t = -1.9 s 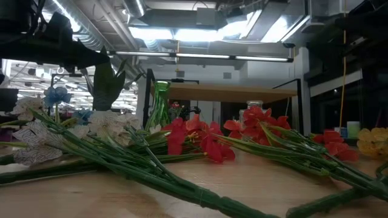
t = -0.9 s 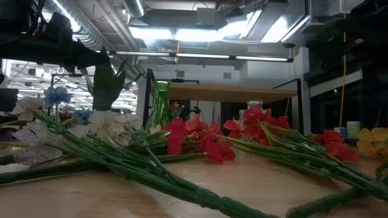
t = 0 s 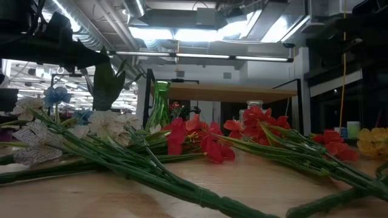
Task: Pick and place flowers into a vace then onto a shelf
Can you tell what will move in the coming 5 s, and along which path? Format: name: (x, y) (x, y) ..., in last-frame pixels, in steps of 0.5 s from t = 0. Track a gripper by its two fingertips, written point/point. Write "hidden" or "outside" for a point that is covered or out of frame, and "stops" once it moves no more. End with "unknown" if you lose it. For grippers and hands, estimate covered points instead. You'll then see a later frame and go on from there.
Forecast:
robot's left gripper: (109, 60)/(109, 60) (109, 60)/(109, 60) (109, 60)/(109, 60) (109, 53)/(109, 53) (104, 29)/(104, 29) (113, 33)/(113, 33) (120, 18)/(120, 18) (118, 20)/(117, 20) (117, 22)/(117, 21) (117, 22)/(117, 21) (116, 15)/(116, 15)
robot's right gripper: (334, 25)/(306, 44) (316, 35)/(299, 51) (313, 39)/(298, 52) (313, 36)/(298, 50) (313, 36)/(298, 50) (313, 36)/(298, 50) (313, 33)/(298, 48) (307, 40)/(298, 52) (296, 40)/(292, 47) (278, 33)/(276, 39) (269, 11)/(268, 15)

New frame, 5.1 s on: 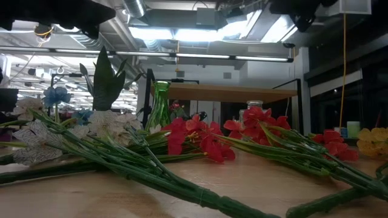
robot's left gripper: (115, 14)/(114, 13) (112, 10)/(112, 10) (112, 11)/(112, 11) (112, 11)/(112, 11) (112, 11)/(112, 11) (112, 11)/(112, 11) (117, 9)/(117, 9) (122, 17)/(122, 17) stops
robot's right gripper: (270, 10)/(270, 12) outside/(252, 1) outside outside (236, 39)/(236, 39) (205, 69)/(204, 83) (183, 103)/(187, 124) (168, 127)/(175, 151) (149, 126)/(164, 145) (139, 118)/(159, 139) (139, 158)/(161, 173)

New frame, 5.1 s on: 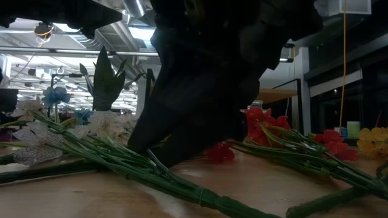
white flower bunch: (109, 150) (103, 118) (97, 86) (105, 47) (140, 17) (192, 12) (228, 9) (229, 13) (227, 17) (226, 21) (222, 28)
yellow flower bunch: (367, 179) (370, 178) (373, 178) (376, 178) stops
robot's left gripper: (122, 17)/(122, 17) (122, 17)/(122, 17) (122, 17)/(122, 17) (122, 16)/(122, 16) (117, 3)/(117, 3) stops
robot's right gripper: (140, 159)/(161, 174) (138, 174)/(149, 181) (153, 159)/(154, 159) (140, 48)/(140, 48) (155, 22)/(155, 22) (201, 13)/(201, 13) (231, 2)/(231, 2) (235, 14)/(235, 14) (230, 21)/(230, 21) (228, 25)/(228, 25) (224, 38)/(224, 38)

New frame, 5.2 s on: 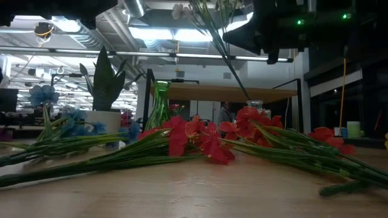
white flower bunch: (219, 31) (226, 31) (233, 40) (239, 39) (246, 35) (245, 33) (239, 33) (225, 36) (217, 38) stops
robot's right gripper: (223, 39)/(223, 40) (229, 44)/(229, 44) (237, 59)/(237, 59) (241, 55)/(242, 57) (246, 45)/(249, 50) (260, 43)/(262, 49) (270, 43)/(270, 48) (271, 13)/(271, 22) outside (269, 22)/(267, 28) (281, 29)/(278, 36)

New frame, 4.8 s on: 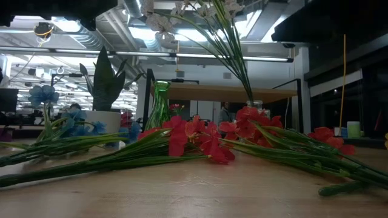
robot's left gripper: (117, 2)/(117, 2) (116, 1)/(116, 1) (116, 0)/(116, 0) (124, 33)/(124, 33) (126, 27)/(126, 27) (109, 27)/(109, 27) (97, 11)/(97, 10) outside (75, 5)/(75, 5) (80, 7)/(77, 4) (97, 37)/(82, 27)
robot's right gripper: (274, 34)/(272, 40) (284, 28)/(279, 35) (284, 28)/(279, 34) (276, 31)/(273, 36) (275, 34)/(272, 38) stops

